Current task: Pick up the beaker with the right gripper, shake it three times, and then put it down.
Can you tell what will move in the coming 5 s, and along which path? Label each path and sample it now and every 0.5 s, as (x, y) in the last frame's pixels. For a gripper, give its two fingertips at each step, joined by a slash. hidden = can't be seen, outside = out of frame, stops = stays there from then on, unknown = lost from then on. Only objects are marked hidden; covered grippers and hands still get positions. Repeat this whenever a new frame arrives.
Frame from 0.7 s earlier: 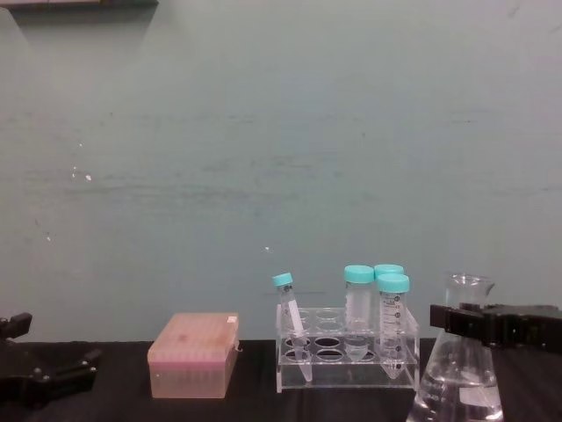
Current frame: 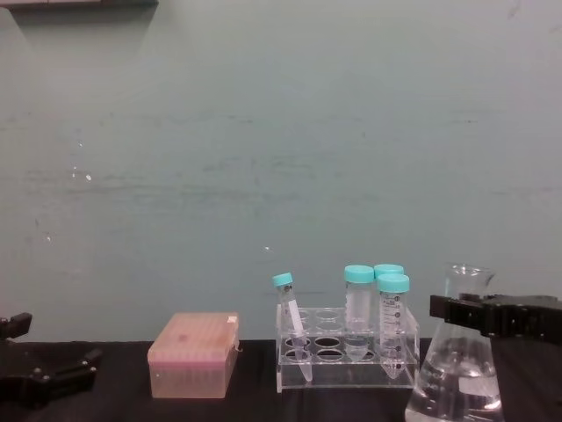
clear glass conical flask with liquid: (458, 353) (458, 358) (458, 363) (460, 366) (460, 367) (461, 367) (461, 365) (462, 364) (462, 364) (463, 366) (464, 369)
robot's right gripper: (434, 320)/(458, 316) (433, 330)/(457, 326) (432, 334)/(456, 329) (433, 337)/(457, 332) (433, 337)/(457, 332) (434, 337)/(458, 333) (438, 336)/(462, 332) (439, 331)/(464, 327) (436, 333)/(460, 329) stops

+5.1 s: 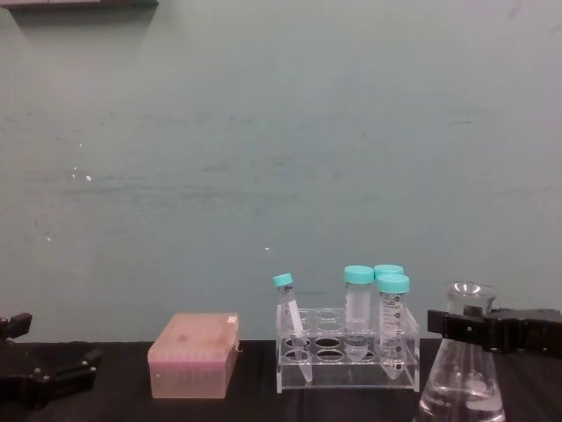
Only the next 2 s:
robot's right gripper: (431, 336)/(462, 331) (421, 339)/(474, 330) (423, 328)/(476, 316) (461, 248)/(516, 242) outside

